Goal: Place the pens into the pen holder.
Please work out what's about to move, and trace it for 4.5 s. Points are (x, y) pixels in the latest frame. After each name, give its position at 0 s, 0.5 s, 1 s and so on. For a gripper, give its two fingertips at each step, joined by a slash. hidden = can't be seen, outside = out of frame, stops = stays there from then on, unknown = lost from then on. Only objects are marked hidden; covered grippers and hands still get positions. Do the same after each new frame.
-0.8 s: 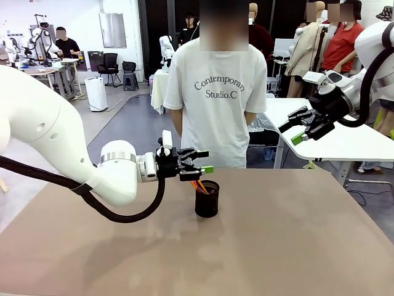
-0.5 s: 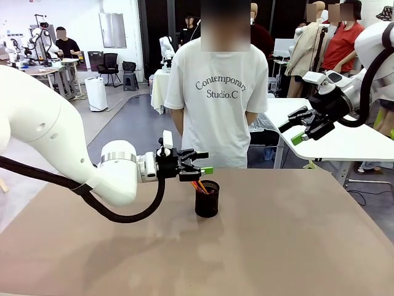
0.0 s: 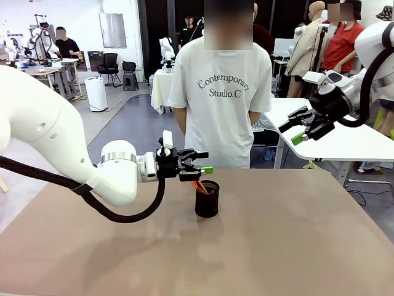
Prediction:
robot's left gripper: (213, 170)/(208, 155) (202, 163)/(200, 149) (173, 151)/(176, 135) (153, 138)/(159, 122) (133, 138)/(141, 126) (118, 133)/(126, 121) (116, 138)/(124, 125) (116, 141)/(121, 127) stops

